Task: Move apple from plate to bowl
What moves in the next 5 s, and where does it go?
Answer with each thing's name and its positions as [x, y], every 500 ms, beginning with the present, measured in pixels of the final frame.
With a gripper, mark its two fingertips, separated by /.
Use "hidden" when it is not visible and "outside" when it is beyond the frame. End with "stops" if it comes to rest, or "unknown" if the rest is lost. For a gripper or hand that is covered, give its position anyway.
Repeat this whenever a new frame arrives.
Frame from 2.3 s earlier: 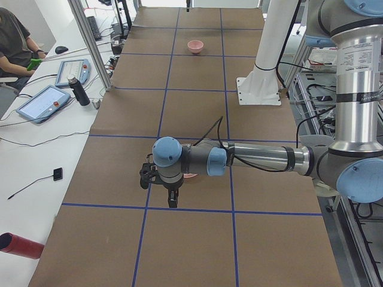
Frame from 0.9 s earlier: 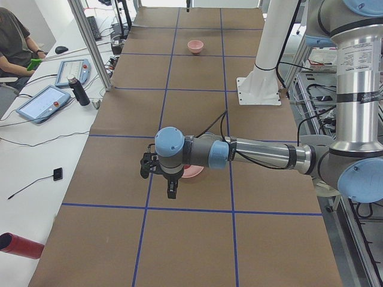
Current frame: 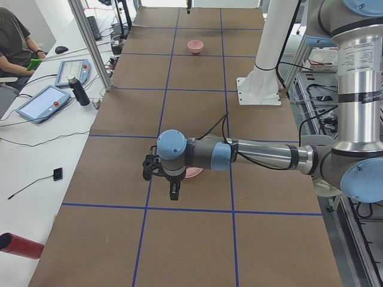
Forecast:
small pink bowl: [195, 46] [195, 46] [195, 46] [195, 46] [196, 46] [195, 47] [186, 56] [179, 65] [175, 75] [171, 83] [171, 84]
robot's left gripper: [176, 196]/[178, 174] [174, 195]/[177, 174] [173, 194]/[176, 173] [172, 194]/[176, 173] [172, 192]/[175, 171] [171, 192]/[175, 171] [171, 179]/[175, 160] [173, 167]/[177, 150] [175, 168]/[178, 152] [175, 167]/[178, 150] [176, 165]/[180, 150]
robot's right gripper: [188, 14]/[188, 10] [190, 23]/[189, 20] [194, 34]/[192, 31] [196, 41]/[194, 38] [196, 44]/[194, 42] [195, 44]/[195, 43] [188, 48]/[188, 48] [178, 63]/[178, 63] [173, 77]/[173, 77] stops

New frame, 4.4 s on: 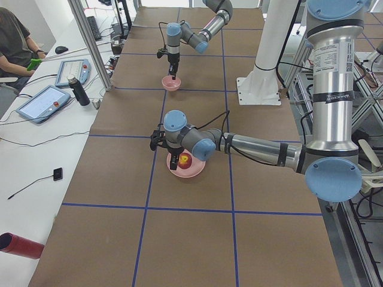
red and yellow apple: [185, 161] [185, 161] [185, 161] [185, 161] [185, 161] [185, 161] [186, 143] [181, 121] [174, 97] [168, 77] [169, 80]
robot's left gripper: [175, 167]/[178, 151] [176, 165]/[179, 149] [180, 165]/[183, 150] [183, 165]/[186, 151] [183, 168]/[186, 154] [182, 168]/[185, 154] [184, 154]/[187, 142] [180, 110]/[181, 99] [173, 83]/[172, 74] [168, 83]/[168, 74] [170, 86]/[170, 78]
robot's right gripper: [174, 80]/[174, 79] [174, 80]/[174, 80] [173, 80]/[174, 79] [170, 76]/[174, 71] [172, 69]/[176, 64] [172, 68]/[176, 63] [172, 63]/[176, 58] [177, 45]/[179, 40] [183, 31]/[182, 27] stops

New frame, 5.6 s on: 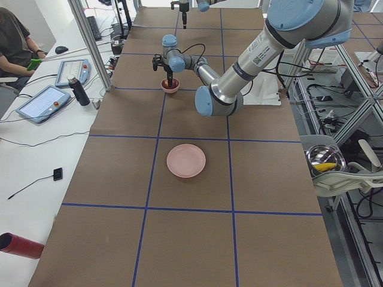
robot's left gripper: [170, 87]/[170, 77] [173, 94]/[174, 83] [169, 131]/[174, 119] [160, 179]/[169, 163] [159, 199]/[167, 181] [157, 205]/[163, 184] [164, 207]/[169, 186] [160, 201]/[165, 180] [157, 193]/[163, 173] [159, 199]/[164, 178] [161, 199]/[165, 178]
robot's right gripper: [185, 29]/[184, 25] [185, 29]/[184, 24] [185, 23]/[184, 18] [185, 14]/[184, 10] [185, 11]/[185, 7] [184, 9]/[183, 5] [181, 9]/[180, 4] [181, 9]/[180, 4] [182, 9]/[181, 5] stops

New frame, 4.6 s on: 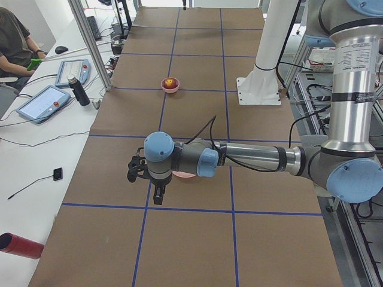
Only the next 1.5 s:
robot's left gripper: [160, 199]/[164, 178] [161, 199]/[166, 178] [165, 202]/[171, 181] [169, 203]/[176, 182]

